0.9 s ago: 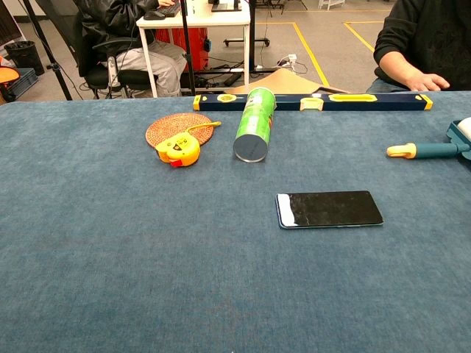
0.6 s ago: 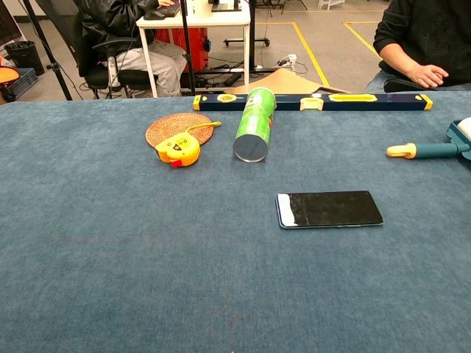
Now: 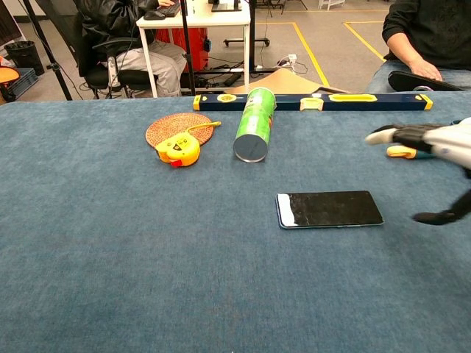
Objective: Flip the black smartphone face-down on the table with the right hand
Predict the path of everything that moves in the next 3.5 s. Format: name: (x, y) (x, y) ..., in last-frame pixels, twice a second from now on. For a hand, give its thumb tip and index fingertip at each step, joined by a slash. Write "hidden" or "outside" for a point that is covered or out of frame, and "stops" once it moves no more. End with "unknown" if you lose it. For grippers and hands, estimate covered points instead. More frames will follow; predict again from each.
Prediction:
black smartphone with light blue back: (329, 210) (329, 210) (329, 210) (327, 207) (320, 205) (312, 216) (306, 204) (306, 208)
right robot hand: (414, 217)/(366, 140) (336, 224)/(298, 175) (342, 229)/(302, 185) (339, 225)/(302, 190) (333, 222)/(298, 193) (328, 217)/(298, 209) (325, 184)/(303, 175) (317, 149)/(296, 147)

